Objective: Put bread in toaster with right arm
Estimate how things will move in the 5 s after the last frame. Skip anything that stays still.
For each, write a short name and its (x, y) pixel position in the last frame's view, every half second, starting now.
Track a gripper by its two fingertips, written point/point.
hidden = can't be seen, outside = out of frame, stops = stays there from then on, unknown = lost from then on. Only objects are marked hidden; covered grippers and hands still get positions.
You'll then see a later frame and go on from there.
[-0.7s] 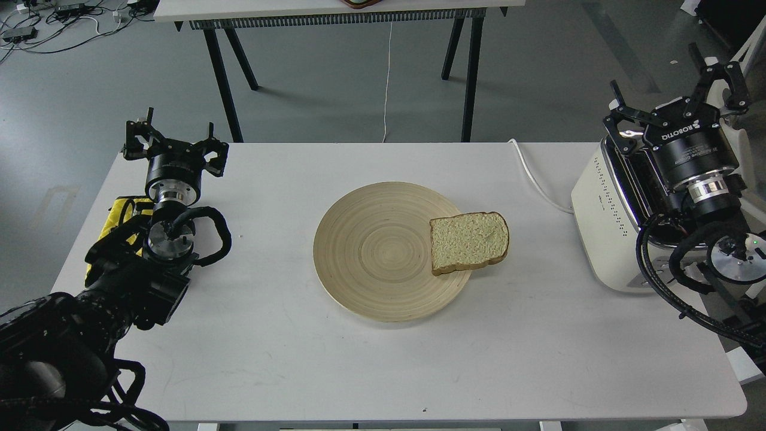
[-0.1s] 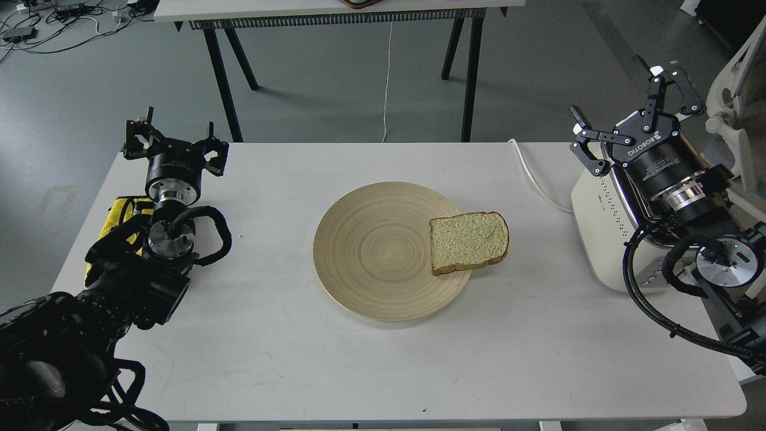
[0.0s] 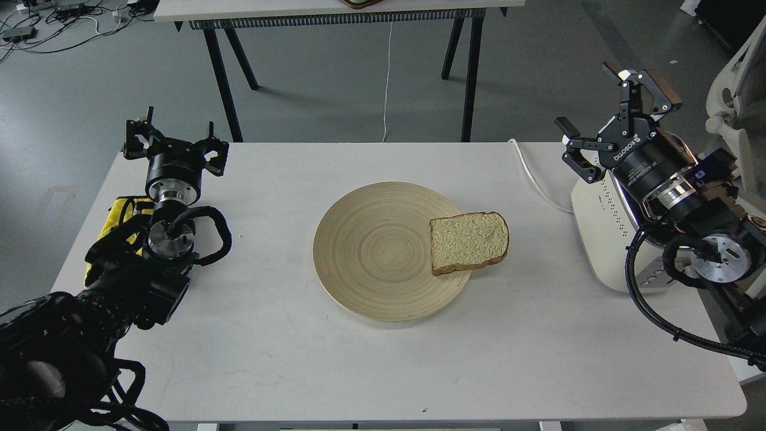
slice of bread: (468, 242) (468, 242) (468, 242) (468, 242) (467, 241) (470, 235) (515, 182) (638, 111) (726, 116) (723, 155) (707, 162)
robot's right gripper: (611, 67)/(565, 116) (554, 117)/(553, 155) (525, 179)/(540, 208) (508, 219)/(525, 244) (486, 230)/(494, 243) (489, 238)/(489, 239) (511, 188)/(511, 189) (667, 86)/(667, 86) outside (761, 145)/(762, 145) (735, 146)/(736, 146)

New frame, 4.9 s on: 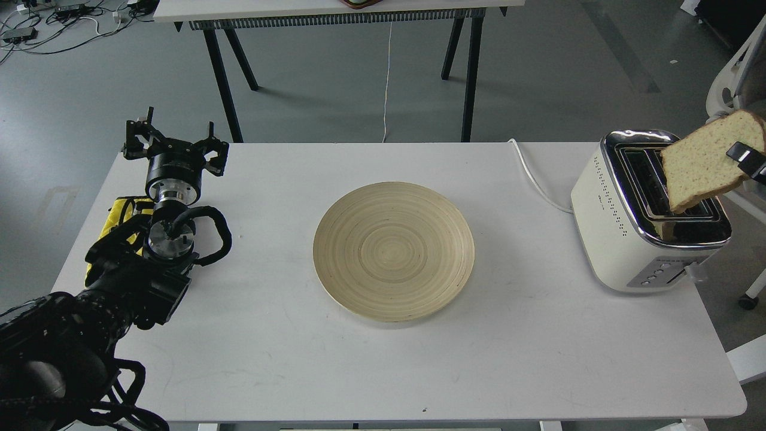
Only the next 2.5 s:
slice of bread: (711, 162) (689, 163) (668, 168) (660, 170) (652, 172) (646, 174)
robot's right gripper: (740, 149)/(741, 149) (716, 149)/(716, 150) (674, 159)/(692, 167) (667, 141)/(702, 157) (670, 47)/(655, 97) (564, 84)/(520, 128)

